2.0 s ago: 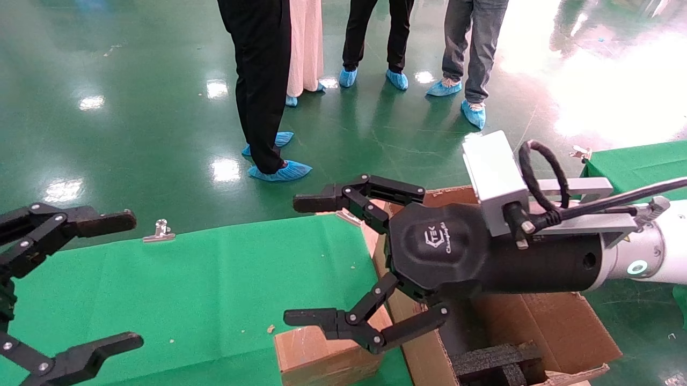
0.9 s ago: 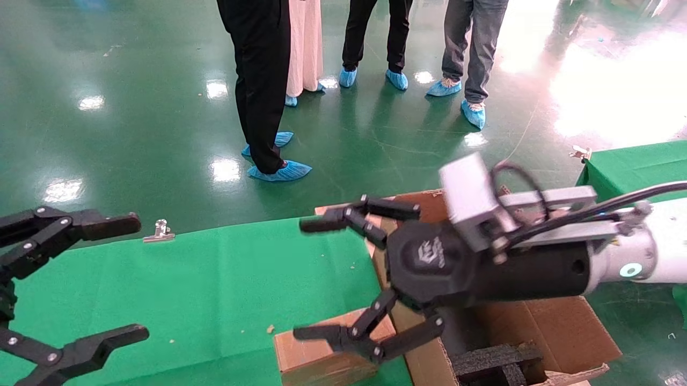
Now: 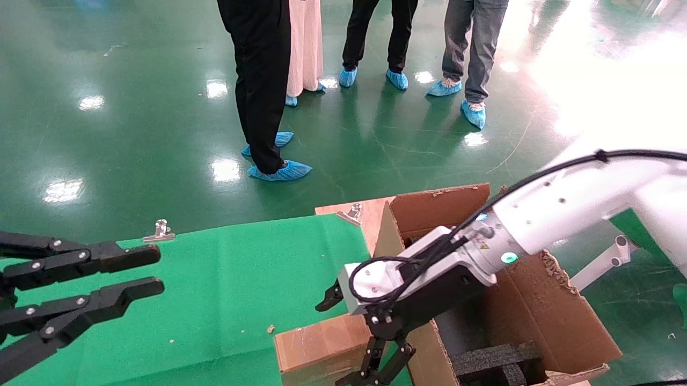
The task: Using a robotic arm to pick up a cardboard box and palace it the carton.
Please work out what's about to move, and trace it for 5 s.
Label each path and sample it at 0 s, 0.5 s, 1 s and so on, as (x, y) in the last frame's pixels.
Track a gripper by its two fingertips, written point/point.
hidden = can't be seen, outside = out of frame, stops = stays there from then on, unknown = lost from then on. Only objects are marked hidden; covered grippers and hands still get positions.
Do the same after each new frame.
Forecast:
small brown cardboard box: (332, 350) (332, 350) (332, 350) (332, 350) (332, 350) (335, 345) (345, 265) (385, 205) (462, 212) (523, 252) (534, 264)
robot's left gripper: (83, 307)/(80, 268) (85, 290)/(84, 283) (85, 290)/(84, 282) (83, 303)/(81, 271) (74, 329)/(68, 254) (62, 347)/(57, 245) (58, 351)/(53, 242) stops
robot's right gripper: (334, 377)/(318, 317) (349, 364)/(326, 314) (358, 358)/(331, 314) (356, 358)/(331, 316) (351, 356)/(332, 323) (344, 347)/(335, 331) (348, 269)/(343, 258) (384, 198)/(381, 187) (473, 208)/(470, 198) (540, 242)/(537, 232) (554, 260)/(551, 251)

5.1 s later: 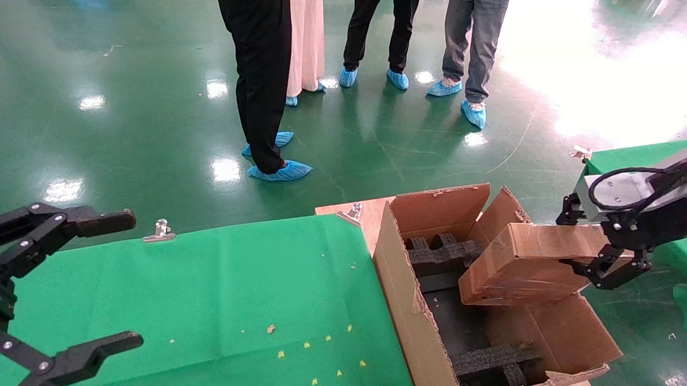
small brown cardboard box: (534, 265) (530, 269) (527, 273) (525, 272) (527, 269) (530, 267) (524, 277) (516, 284) (513, 290) (509, 297) (507, 300)
robot's right gripper: (551, 259)/(549, 251) (537, 262)/(541, 257) (532, 259)/(537, 258) (530, 259)/(535, 257) (537, 256)/(543, 255) (534, 256)/(540, 255) (529, 265)/(534, 263) (520, 274)/(525, 273) (508, 285)/(514, 284) (505, 296)/(510, 294) (503, 300)/(508, 298)

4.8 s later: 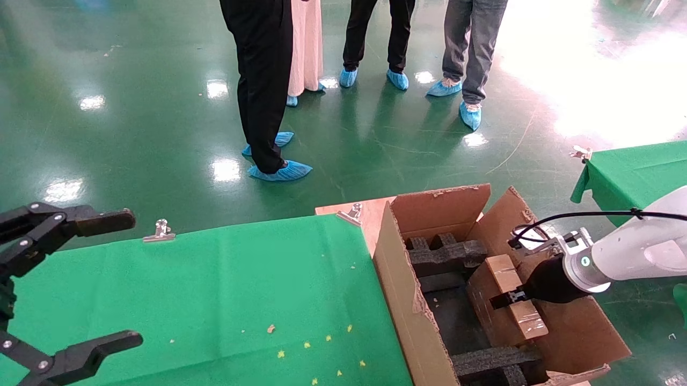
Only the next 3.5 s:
small brown cardboard box: (507, 300) (507, 300) (505, 301) (498, 305) (490, 308) stops
robot's right gripper: (504, 299)/(509, 298) (503, 300)/(509, 298) (499, 298)/(514, 293) (493, 281)/(518, 272) (461, 223)/(489, 209) (418, 203)/(441, 179) (379, 217)/(400, 190) (321, 240)/(337, 203)

